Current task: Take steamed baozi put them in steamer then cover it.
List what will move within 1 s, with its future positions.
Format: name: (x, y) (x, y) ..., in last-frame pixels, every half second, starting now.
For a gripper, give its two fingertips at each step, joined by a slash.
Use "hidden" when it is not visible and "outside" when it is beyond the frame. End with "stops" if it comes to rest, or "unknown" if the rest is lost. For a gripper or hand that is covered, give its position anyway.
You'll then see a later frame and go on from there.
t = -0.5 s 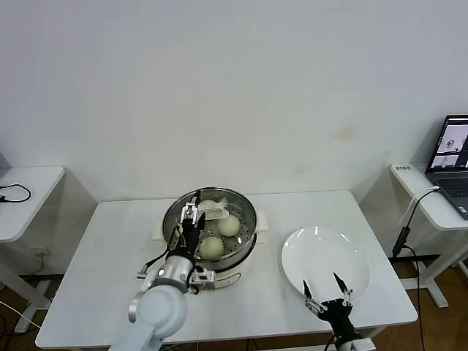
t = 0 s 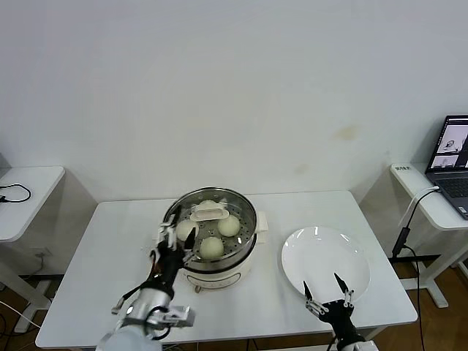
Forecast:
robot's left gripper: (184, 205)/(197, 227) (127, 246)/(162, 258) (95, 289)/(131, 286)
robot's right gripper: (337, 276)/(307, 282) (342, 282)/(313, 289) (340, 290)/(310, 299)

